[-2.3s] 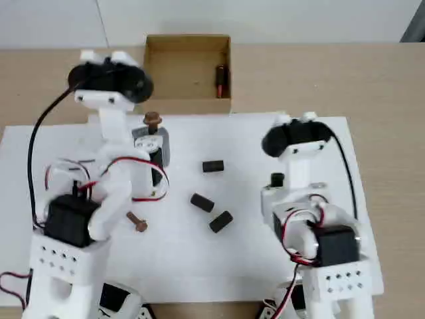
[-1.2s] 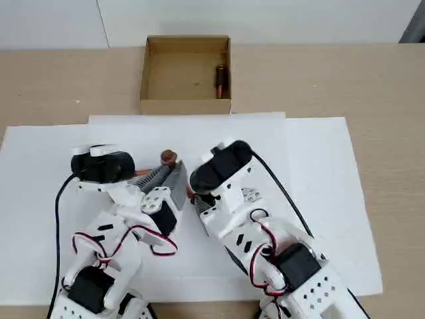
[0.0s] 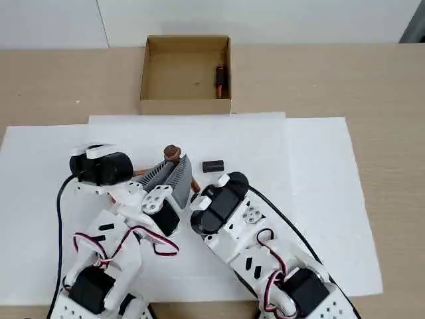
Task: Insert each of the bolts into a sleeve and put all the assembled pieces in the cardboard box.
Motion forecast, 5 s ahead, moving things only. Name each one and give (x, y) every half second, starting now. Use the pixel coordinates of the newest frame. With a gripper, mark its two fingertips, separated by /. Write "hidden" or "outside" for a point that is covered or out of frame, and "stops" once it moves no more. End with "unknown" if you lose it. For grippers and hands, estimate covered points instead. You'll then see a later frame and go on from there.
copper bolt: (184, 171) (183, 173) (191, 187) (197, 199) (198, 201) (204, 204) (209, 200) hidden (226, 118) hidden hidden
black sleeve: (201, 203) (201, 203) hidden hidden hidden hidden hidden hidden (227, 120) hidden hidden
left gripper: (173, 160)/(186, 155) (173, 163)/(185, 158) (181, 178)/(193, 173) (188, 190)/(200, 186) (188, 192)/(201, 192) (188, 188)/(206, 206) (168, 174)/(180, 182) (144, 175)/(151, 176) (139, 185)/(146, 186) (142, 187)/(149, 189) (142, 187)/(149, 189)
right gripper: (194, 206)/(207, 195) (194, 206)/(207, 195) (194, 206)/(207, 195) (194, 206)/(207, 196) (193, 206)/(207, 196) (196, 206)/(209, 195) (201, 203)/(215, 193) (216, 180)/(231, 172) (218, 124)/(234, 118) (205, 66)/(220, 60) (205, 74)/(220, 67)

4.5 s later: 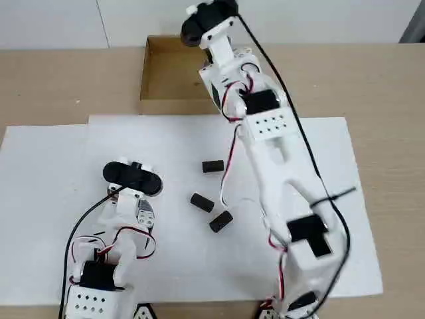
left gripper: (142, 187)/(149, 189) (142, 187)/(149, 189) (142, 187)/(149, 189) (142, 187)/(149, 189) (112, 189)/(118, 189) (112, 189)/(118, 189) (93, 190)/(99, 190) (86, 190)/(92, 190) stops
right gripper: (205, 66)/(220, 60) (205, 74)/(220, 67) (205, 81)/(220, 74) (207, 90)/(222, 82) (218, 131)/(231, 120) (215, 179)/(227, 165) (203, 199)/(215, 183) (198, 209)/(209, 192) (198, 210)/(208, 194) (198, 209)/(206, 196) (201, 196)/(209, 184)

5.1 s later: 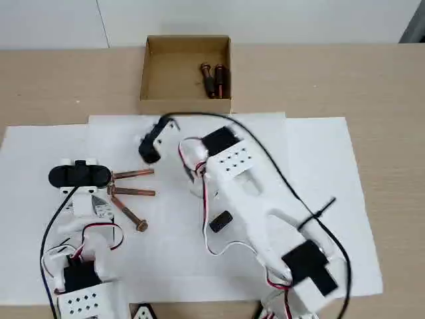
copper bolt: (131, 175) (131, 175) (131, 175) (131, 175) (131, 175) (131, 175) (131, 175) (131, 175) (130, 175) (122, 171) (123, 160)
left gripper: (88, 190)/(94, 190) (82, 188)/(88, 188) (70, 184)/(77, 184) (95, 181)/(110, 171) (113, 179)/(131, 162) (118, 178)/(134, 159) (118, 180)/(133, 162) (118, 183)/(133, 168) (118, 182)/(131, 171) (111, 176)/(122, 166) (113, 165)/(125, 158)
right gripper: (201, 193)/(209, 181) (246, 169)/(256, 158) (270, 179)/(282, 170) (281, 196)/(293, 188) (292, 206)/(306, 199) (297, 207)/(311, 200) stops

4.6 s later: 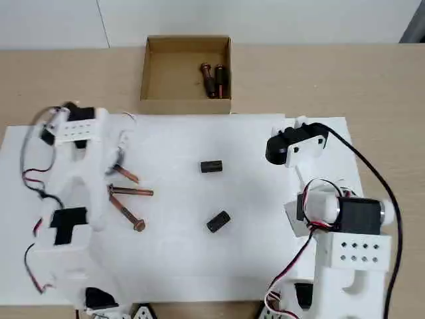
copper bolt: (120, 170) (124, 158) (127, 146) (129, 157) (134, 164) (154, 166) (175, 172) (186, 176) (188, 178) (192, 183) (198, 194)
left gripper: (109, 175)/(120, 165) (114, 163)/(127, 157) (119, 150)/(133, 149) (122, 153)/(136, 152) (125, 158)/(139, 153) (144, 160)/(157, 155) (164, 165)/(177, 160) (175, 168)/(188, 164) (177, 170)/(190, 166) (181, 175)/(194, 171) (183, 180)/(199, 184)
right gripper: (297, 207)/(311, 200) (296, 208)/(310, 202) (295, 208)/(310, 204) (286, 200)/(302, 196) (241, 198)/(256, 190) (209, 198)/(223, 188) (193, 201)/(207, 190) stops

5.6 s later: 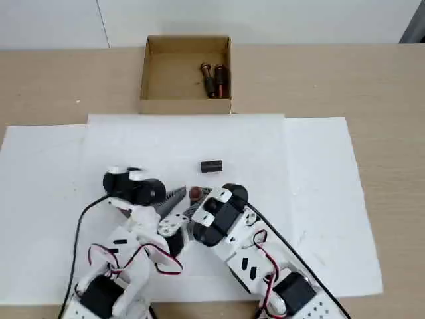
copper bolt: (204, 207) (212, 203) (240, 190) (253, 169) hidden hidden hidden hidden hidden hidden hidden
black sleeve: (203, 205) (210, 201) hidden hidden hidden hidden hidden hidden hidden hidden hidden
left gripper: (186, 187)/(204, 199) (173, 176)/(183, 181) (126, 165)/(131, 166) (115, 182)/(121, 183) (113, 187)/(120, 187) stops
right gripper: (192, 202)/(207, 190) (200, 198)/(215, 186) (229, 191)/(244, 181) (242, 169)/(258, 161) (226, 130)/(241, 123) (195, 86)/(210, 78) (188, 78)/(202, 70) (188, 79)/(205, 71) (191, 81)/(208, 71) (197, 96)/(213, 85) (202, 114)/(217, 102)

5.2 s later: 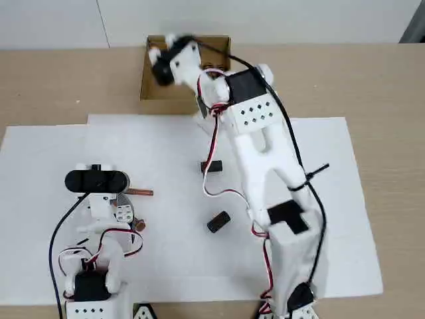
left gripper: (113, 187)/(120, 187) (113, 187)/(120, 187) (113, 187)/(120, 187) (113, 187)/(120, 187) (113, 187)/(120, 187) (113, 187)/(120, 187) (113, 187)/(120, 187) (111, 187)/(118, 187) (102, 183)/(109, 183) (93, 179)/(101, 176) (100, 184)/(113, 178)
right gripper: (205, 122)/(218, 109) (209, 156)/(218, 139) (209, 168)/(216, 149) (209, 173)/(214, 155) (210, 175)/(213, 159) (208, 166)/(211, 153) (222, 147)/(227, 134) (240, 157)/(248, 144) (262, 183)/(270, 171) (284, 202)/(293, 191) (286, 206)/(296, 194)

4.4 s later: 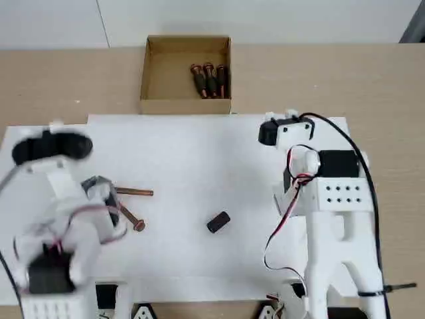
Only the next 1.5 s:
left gripper: (92, 177)/(99, 176) (98, 183)/(111, 178) (105, 188)/(122, 179) (112, 193)/(134, 181)
right gripper: (284, 201)/(293, 190) (286, 205)/(295, 194) (288, 208)/(297, 197) (290, 212)/(299, 201)

